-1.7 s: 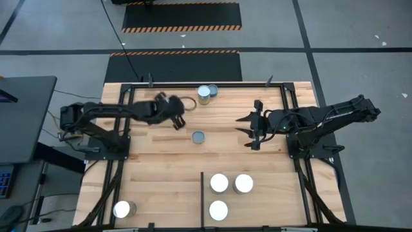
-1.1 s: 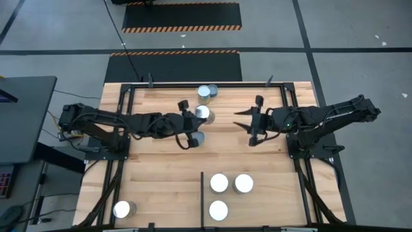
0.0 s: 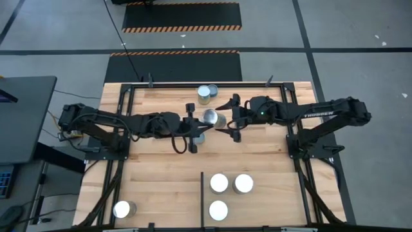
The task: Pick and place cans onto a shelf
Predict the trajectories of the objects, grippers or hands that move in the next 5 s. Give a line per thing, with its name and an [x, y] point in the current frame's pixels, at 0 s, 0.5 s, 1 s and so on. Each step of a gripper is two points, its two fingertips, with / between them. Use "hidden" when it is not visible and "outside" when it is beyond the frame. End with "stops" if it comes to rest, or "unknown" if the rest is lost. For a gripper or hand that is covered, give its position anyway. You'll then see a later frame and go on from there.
silver can with pale label: [214, 119] [218, 119] [222, 118] [240, 152] [253, 203] [255, 218] [251, 216] [246, 211] stops
robot's left gripper: [213, 126]/[213, 126] [218, 128]/[218, 128] [216, 128]/[217, 133] [190, 119]/[192, 134] [190, 121]/[192, 136] [190, 122]/[192, 136] [190, 122]/[193, 136] [190, 122]/[193, 136] [190, 122]/[193, 136] [190, 124]/[192, 138] [192, 133]/[194, 148]
robot's right gripper: [215, 130]/[215, 110] [212, 130]/[212, 113] [213, 127]/[213, 112] [238, 158]/[232, 139] [256, 223]/[245, 202] outside/[254, 218] [248, 224]/[247, 204] [240, 221]/[241, 201] [240, 223]/[241, 198] [268, 217]/[270, 191] [261, 215]/[259, 199]

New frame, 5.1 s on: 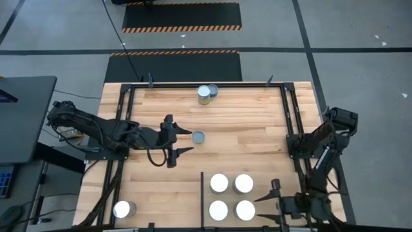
can with yellow-green label: [204, 95] [204, 95] [204, 95] [204, 95] [204, 95] [204, 95] [204, 95] [205, 95] [204, 96] [205, 115] [213, 120]
robot's left gripper: [192, 134]/[194, 148] [192, 134]/[194, 148] [187, 133]/[189, 146] [183, 135]/[186, 144] [182, 114]/[187, 122] [192, 93]/[199, 103] [197, 88]/[201, 100] [202, 87]/[207, 99] [202, 90]/[206, 99] [205, 106]/[203, 117] [212, 114]/[211, 125]
robot's right gripper: [257, 215]/[255, 202] [254, 213]/[252, 202] [258, 185]/[258, 173] [220, 140]/[222, 127] [219, 121]/[225, 108] [224, 132]/[229, 114] [225, 133]/[230, 116] [225, 133]/[230, 116] [225, 134]/[230, 116] [226, 141]/[226, 121] [226, 138]/[226, 118]

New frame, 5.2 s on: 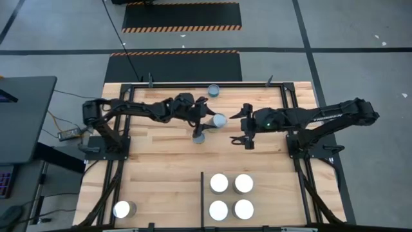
can with yellow-green label: [217, 123] [222, 133] [225, 141] [228, 143] [230, 143] [243, 140] [252, 154] [259, 170] [266, 184] stops
robot's left gripper: [217, 116]/[216, 127] [223, 124]/[222, 135] [226, 136]/[223, 147] [230, 140]/[226, 151] [229, 136]/[226, 149] [219, 138]/[217, 150] [221, 138]/[219, 150] stops
robot's right gripper: [230, 138]/[230, 119] [228, 143]/[225, 125] [229, 150]/[221, 135] [230, 153]/[224, 140] [233, 150]/[227, 137] [242, 143]/[240, 128] [263, 162]/[264, 148] [270, 185]/[273, 169] [264, 188]/[268, 172] [264, 190]/[268, 172] [268, 193]/[270, 174]

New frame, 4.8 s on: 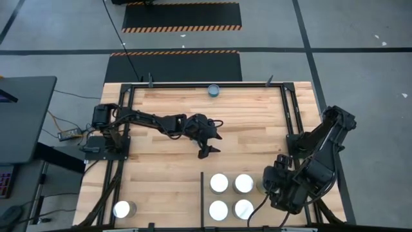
robot's left gripper: [221, 140]/[220, 152] [219, 133]/[218, 146] [217, 136]/[216, 149] [217, 137]/[216, 149] [212, 135]/[211, 147] [178, 145]/[180, 156] [159, 190]/[161, 203] [136, 226]/outside [110, 218]/outside [116, 206]/[120, 222] [116, 207]/[117, 221]
robot's right gripper: [267, 193]/[270, 174] [268, 191]/[270, 173] [268, 193]/[269, 174] [268, 195]/[270, 174] [262, 190]/[262, 168] [254, 183]/[252, 160] [243, 173]/[243, 149] [232, 172]/[234, 147] [220, 161]/[225, 137] [218, 157]/[224, 134] [218, 157]/[224, 134]

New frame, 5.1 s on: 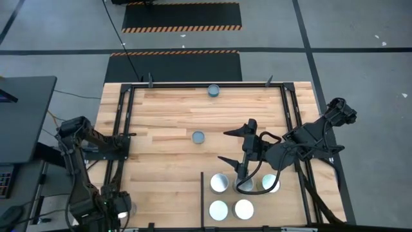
silver can with tan label: [125, 209] [125, 209] [125, 209] [125, 209] [125, 211] [126, 214] [126, 215] [128, 213] [140, 197] [158, 173] [169, 159]
robot's left gripper: [117, 205]/[118, 222] [121, 202]/[122, 221] [120, 203]/[121, 219] [120, 200]/[120, 220] [121, 202]/[121, 222] [120, 198]/[121, 217] [121, 207]/[120, 214] [123, 208]/[123, 208] [134, 190]/[134, 190] [154, 164]/[154, 164] [163, 151]/[163, 151]
robot's right gripper: [218, 157]/[224, 133] [218, 156]/[224, 133] [218, 156]/[224, 133] [218, 156]/[224, 133] [218, 158]/[223, 135] [217, 158]/[223, 135] [217, 158]/[222, 135] [217, 158]/[222, 135] [215, 161]/[216, 136] [194, 172]/[190, 148] [177, 166]/[173, 145]

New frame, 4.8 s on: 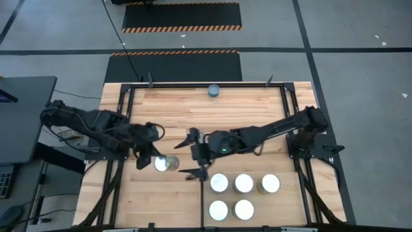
silver can with tan label: [167, 163] [172, 153] [172, 148] [173, 151] stops
robot's left gripper: [159, 155]/[159, 155] [169, 145]/[169, 145] [171, 140]/[171, 140] [172, 144]/[172, 144] [171, 141]/[171, 143] [170, 140]/[171, 144] [171, 139]/[172, 142] [169, 138]/[171, 142] [170, 141]/[172, 145] stops
robot's right gripper: [179, 171]/[175, 148] [177, 160]/[175, 139] [181, 158]/[178, 138] [184, 166]/[180, 146] [183, 166]/[180, 147] [179, 165]/[178, 146] [179, 164]/[177, 146] stops

